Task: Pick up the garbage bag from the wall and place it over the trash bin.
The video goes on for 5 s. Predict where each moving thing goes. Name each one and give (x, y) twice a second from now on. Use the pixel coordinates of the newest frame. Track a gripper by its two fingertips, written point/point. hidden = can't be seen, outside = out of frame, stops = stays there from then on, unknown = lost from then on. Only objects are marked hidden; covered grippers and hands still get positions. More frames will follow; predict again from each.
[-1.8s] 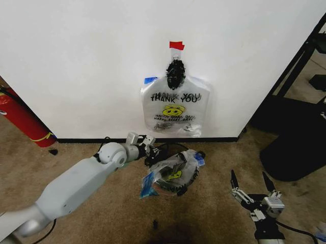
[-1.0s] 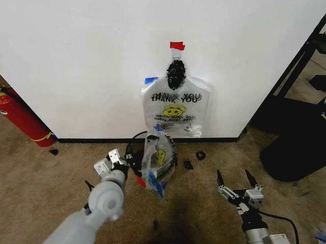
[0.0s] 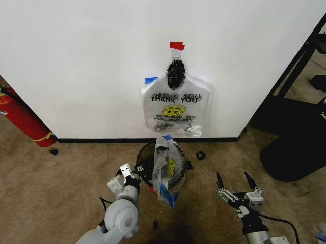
robot's left gripper: (141, 163)/(141, 163) (138, 167)/(144, 164) (123, 152)/(140, 148) (123, 142)/(146, 145) (129, 143)/(151, 149) (129, 145)/(150, 150) (130, 147)/(151, 151) (131, 148)/(153, 153) (133, 149)/(155, 153) (135, 151)/(156, 155) (137, 150)/(159, 155)
robot's right gripper: (243, 173)/(219, 175) (244, 173)/(220, 174) (243, 173)/(219, 174) (229, 165)/(210, 163) (204, 162)/(188, 159) (193, 168)/(175, 164) (188, 170)/(172, 165) (187, 174)/(172, 170) (182, 174)/(175, 172) (178, 172)/(178, 172) (180, 169)/(180, 169)

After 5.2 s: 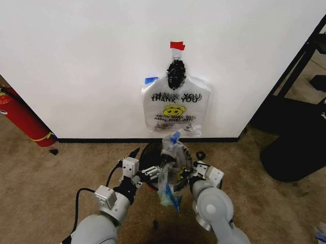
clear plastic bag with smiley and blue handles: (175, 170) (184, 164) (186, 163) (187, 163) (187, 163) (185, 163) (179, 160) (172, 158) (172, 157) (173, 159) (174, 161)
black mesh trash bin: (166, 166) (174, 159) (176, 157) (177, 157) (177, 157) (177, 158) (177, 156) (173, 155) (174, 155) (175, 157) (177, 158)
robot's left gripper: (140, 149)/(162, 155) (156, 153)/(178, 163) (170, 156)/(190, 166) (173, 158)/(186, 164) (176, 158)/(178, 159) (173, 155)/(173, 155) (156, 145)/(156, 145) (143, 145)/(143, 145) (138, 153)/(138, 153) (138, 161)/(139, 161) (136, 159)/(140, 159)
robot's right gripper: (185, 169)/(185, 169) (193, 163)/(193, 163) (197, 162)/(197, 162) (198, 163)/(198, 163) (197, 163)/(197, 163) (197, 164)/(197, 164) (196, 163)/(196, 163) (193, 163)/(193, 163) (194, 161)/(194, 161) stops

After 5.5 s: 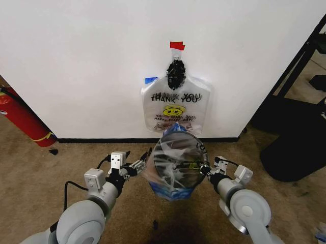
clear plastic bag with smiley and blue handles: (176, 163) (180, 169) (180, 173) (178, 173) (177, 172) (176, 173) (175, 174) (173, 173) (177, 167) (181, 160) (191, 154)
black mesh trash bin: (178, 159) (181, 165) (181, 169) (179, 168) (177, 168) (177, 169) (176, 169) (174, 169) (178, 163) (183, 155) (193, 150)
robot's left gripper: (130, 152)/(146, 153) (134, 144)/(154, 145) (155, 136)/(169, 137) (155, 135)/(165, 136) (159, 135)/(161, 136) (158, 134)/(158, 134) (156, 133)/(156, 133) (153, 139)/(153, 139) (145, 135)/(152, 136) (129, 130)/(145, 126) (141, 149)/(157, 142)
robot's right gripper: (199, 162)/(199, 162) (202, 160)/(202, 160) (200, 158)/(200, 158) (199, 158)/(199, 158) (197, 158)/(197, 158) (196, 159)/(196, 159) (196, 158)/(196, 158) (194, 156)/(194, 156) (194, 157)/(194, 157) (202, 158)/(202, 158) (213, 160)/(213, 160)

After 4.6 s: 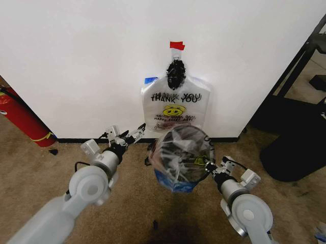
clear plastic bag with smiley and blue handles: (182, 158) (193, 154) (194, 150) (192, 151) (190, 151) (190, 150) (190, 150) (191, 150) (191, 150) (194, 151) (198, 153)
black mesh trash bin: (184, 154) (195, 149) (196, 147) (194, 148) (192, 148) (192, 147) (193, 147) (193, 147) (194, 146) (196, 147) (199, 149)
robot's left gripper: (129, 131)/(144, 124) (142, 154)/(158, 147) (158, 176)/(174, 173) (166, 177)/(179, 173) (171, 173)/(175, 172) (173, 172)/(173, 172) (168, 179)/(168, 179) (170, 181)/(171, 181) (159, 185)/(166, 185) (146, 175)/(164, 176) (155, 165)/(163, 167)
robot's right gripper: (204, 158)/(204, 158) (213, 160)/(213, 160) (214, 158)/(214, 158) (212, 160)/(212, 160) (209, 159)/(209, 159) (210, 160)/(210, 160) (209, 158)/(209, 158) (209, 158)/(209, 158) (211, 157)/(211, 157) (213, 157)/(213, 157) (220, 157)/(220, 157)

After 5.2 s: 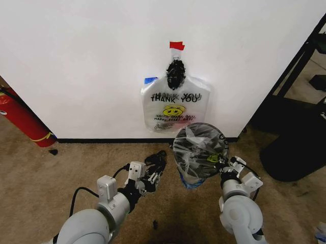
clear plastic bag with smiley and blue handles: (200, 154) (196, 153) (196, 153) (195, 153) (195, 153) (192, 154) (189, 155) (187, 160) (188, 161) (190, 160) (193, 158)
black mesh trash bin: (200, 150) (196, 150) (196, 150) (195, 151) (195, 151) (193, 152) (190, 153) (188, 154) (190, 154) (192, 154) (194, 153)
robot's left gripper: (160, 166)/(164, 167) (174, 161)/(174, 161) (183, 162)/(184, 162) (191, 158)/(191, 158) (194, 161)/(194, 161) (193, 158)/(193, 158) (193, 155)/(193, 155) (191, 154)/(192, 154) (195, 155)/(195, 155) (205, 158)/(205, 158) (204, 142)/(204, 142)
robot's right gripper: (220, 155)/(220, 155) (218, 153)/(218, 153) (219, 152)/(219, 151) (218, 151)/(218, 151) (219, 151)/(219, 151) (217, 151)/(217, 151) (213, 152)/(213, 151) (212, 153)/(211, 153) (212, 154)/(212, 154) (213, 158)/(213, 158) (211, 159)/(211, 159)

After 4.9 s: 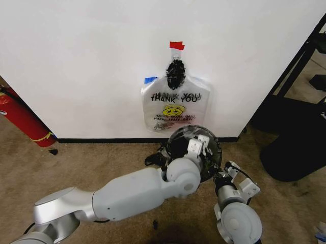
clear plastic bag with smiley and blue handles: (193, 158) (193, 158) (194, 158) (191, 159) (190, 159) (188, 159) (190, 160) (193, 159) (198, 158) (202, 157) (205, 157)
black mesh trash bin: (194, 154) (194, 152) (195, 152) (193, 153) (192, 154) (190, 154) (192, 155) (195, 154) (199, 154) (203, 153) (206, 153)
robot's left gripper: (207, 144)/(207, 144) (196, 145)/(196, 145) (187, 140)/(187, 140) (189, 142)/(189, 142) (187, 142)/(187, 142) (185, 142)/(186, 142) (195, 143)/(195, 143) (205, 146)/(205, 147) (207, 138)/(213, 140) (175, 135)/(194, 141) (163, 142)/(182, 146)
robot's right gripper: (212, 159)/(212, 159) (213, 158)/(213, 158) (214, 157)/(214, 157) (212, 157)/(212, 157) (212, 157)/(211, 157) (211, 157)/(211, 157) (211, 158)/(211, 158) (214, 159)/(214, 159) (216, 161)/(216, 161) (221, 163)/(221, 163) (223, 165)/(223, 165)

